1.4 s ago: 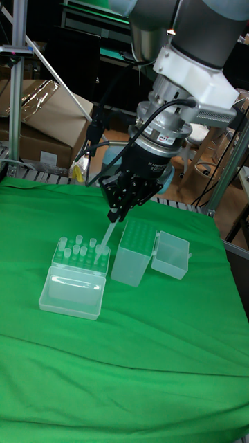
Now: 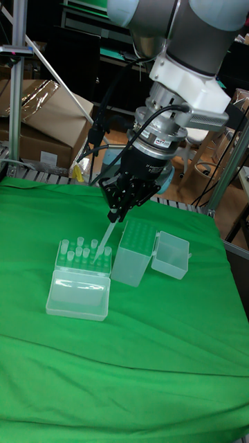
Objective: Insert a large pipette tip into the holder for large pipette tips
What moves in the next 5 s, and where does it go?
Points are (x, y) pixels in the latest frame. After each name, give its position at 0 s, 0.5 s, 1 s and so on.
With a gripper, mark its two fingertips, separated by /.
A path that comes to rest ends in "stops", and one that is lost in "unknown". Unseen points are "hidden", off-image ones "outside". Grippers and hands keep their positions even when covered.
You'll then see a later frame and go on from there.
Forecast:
large translucent pipette tip: (106, 238) (108, 237) (111, 236) (111, 239) (110, 245) (103, 257) (97, 270) stops
black two-finger gripper: (111, 221)/(120, 221) (114, 220)/(122, 220) (116, 220)/(125, 220) (117, 222)/(125, 222) (115, 228)/(124, 228) (107, 239)/(118, 238) (99, 250)/(112, 248) (89, 238)/(96, 238) (82, 231)/(86, 231) (76, 229)/(79, 230) (70, 227)/(73, 228)

